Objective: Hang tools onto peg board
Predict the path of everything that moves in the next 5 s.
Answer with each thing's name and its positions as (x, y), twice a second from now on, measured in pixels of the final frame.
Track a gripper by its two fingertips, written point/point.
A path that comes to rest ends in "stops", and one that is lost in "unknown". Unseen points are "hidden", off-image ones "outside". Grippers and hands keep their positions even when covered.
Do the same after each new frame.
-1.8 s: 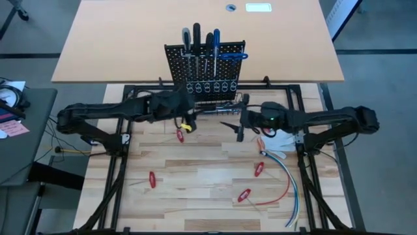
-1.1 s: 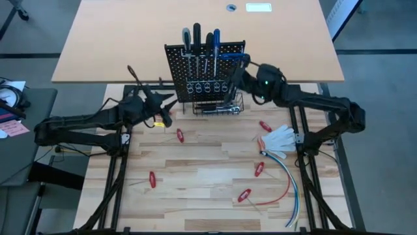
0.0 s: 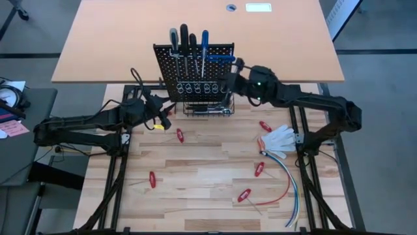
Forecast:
robot's left gripper: (172, 98)/(175, 103) (165, 96)/(168, 101) (164, 97)/(167, 102) (164, 97)/(167, 102) (164, 97)/(167, 102) (164, 97)/(167, 102) (164, 97)/(167, 102) (164, 97)/(167, 102) (164, 99)/(167, 104) (166, 110)/(169, 115) (175, 137)/(177, 142)
robot's right gripper: (211, 80)/(211, 80) (198, 81)/(198, 81) (200, 77)/(200, 77) (202, 75)/(202, 75) (203, 74)/(203, 74) (204, 69)/(204, 69) (199, 81)/(199, 81) (198, 69)/(198, 68) (197, 84)/(197, 83) (219, 135)/(219, 135) (216, 148)/(216, 148)

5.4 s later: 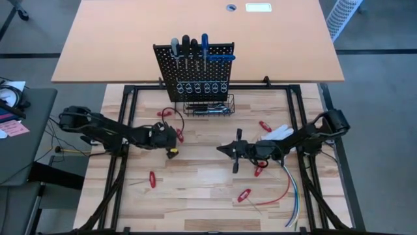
red T-handle hex key: (178, 136) (181, 137) (194, 159) (194, 162) (197, 160) hidden hidden hidden hidden hidden hidden
robot's left gripper: (173, 136)/(175, 140) (180, 139)/(180, 140) (193, 158)/(193, 159) (193, 164)/(193, 164) (195, 160)/(195, 160) (186, 144)/(187, 147) (191, 145)/(193, 148) stops
robot's right gripper: (217, 148)/(217, 148) (217, 147)/(217, 146) (208, 158)/(207, 148) (199, 167)/(196, 158) (199, 163)/(198, 160) (226, 115)/(227, 113) (232, 85)/(233, 83) (232, 86)/(232, 84) (230, 88)/(231, 85) (228, 89)/(229, 86) (230, 88)/(233, 80)

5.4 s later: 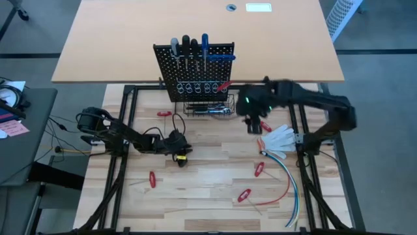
red T-handle hex key: (261, 170) (261, 170) (254, 169) (235, 167) (216, 164) (214, 170) (217, 177) (217, 177) (217, 177) (216, 174) (216, 173)
robot's left gripper: (191, 149)/(192, 152) (192, 149)/(193, 152) (192, 149)/(193, 152) (192, 149)/(193, 152) (197, 155)/(197, 159) (204, 166)/(202, 172) (214, 164)/(209, 176) (215, 171)/(210, 182) (214, 172)/(210, 184) (213, 167)/(210, 178) (210, 166)/(206, 176)
robot's right gripper: (242, 118)/(242, 110) (262, 159)/(265, 152) (265, 178)/(267, 170) (264, 170)/(264, 169) (220, 166)/(220, 166) (213, 171)/(213, 171) (217, 179)/(217, 179) (218, 180)/(218, 180) (217, 176)/(217, 176) stops

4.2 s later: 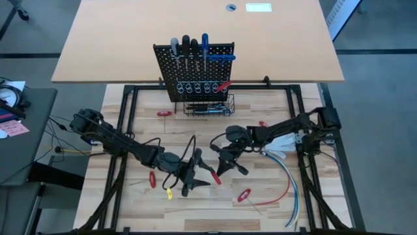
red T-handle hex key: (217, 176) (216, 173) (216, 173) (214, 171) (212, 169) (199, 154) (177, 114) (173, 84) (176, 79) (178, 76) (180, 78)
robot's left gripper: (214, 172)/(210, 184) (212, 167)/(209, 178) (212, 166)/(209, 177) (213, 162)/(211, 174) (212, 166)/(211, 168) (204, 156)/(204, 158) (173, 114)/(174, 116) (172, 78)/(174, 80) (173, 74)/(174, 75) (175, 76)/(177, 78) (175, 81)/(177, 82)
robot's right gripper: (217, 176)/(217, 176) (216, 174)/(216, 174) (216, 175)/(216, 174) (213, 171)/(213, 171) (212, 171)/(212, 171) (219, 162)/(218, 160) (217, 166)/(216, 163) stops

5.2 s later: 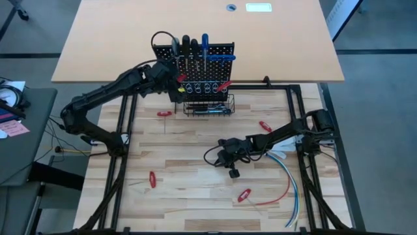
red T-handle hex key: (150, 180) (150, 180) (150, 180) (150, 180) hidden (150, 179) (162, 168) (181, 148) (189, 141) stops
robot's left gripper: (177, 82)/(178, 83) (174, 80)/(179, 86) (163, 93)/(168, 99) (158, 156)/(161, 163) (141, 184)/(143, 191) (145, 178)/(147, 184) (157, 171)/(157, 171) (181, 147)/(181, 147) (183, 143)/(187, 147) (187, 128)/(190, 135) (192, 133)/(192, 142)

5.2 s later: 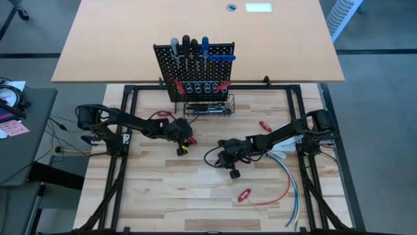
red T-handle hex key: (190, 141) (198, 140) (205, 139) (213, 138) (211, 139) (209, 140) (207, 141) (208, 142) (208, 144) (206, 147) (205, 149)
robot's left gripper: (190, 135)/(191, 144) (188, 140)/(189, 143) (195, 135)/(195, 135) (193, 143)/(193, 144) (191, 145)/(191, 145) (191, 148)/(192, 148) (197, 152)/(197, 153) (197, 151)/(198, 153) (197, 147)/(198, 153) (197, 147)/(199, 152) (197, 143)/(199, 148)
robot's right gripper: (216, 167)/(215, 165) (216, 167)/(215, 165) (216, 167)/(215, 165) (218, 139)/(218, 137) (209, 159)/(209, 156) (214, 139)/(214, 137) (210, 141)/(209, 131) (209, 144)/(208, 136) (205, 146)/(205, 143) (210, 145)/(210, 137) (210, 153)/(207, 146)

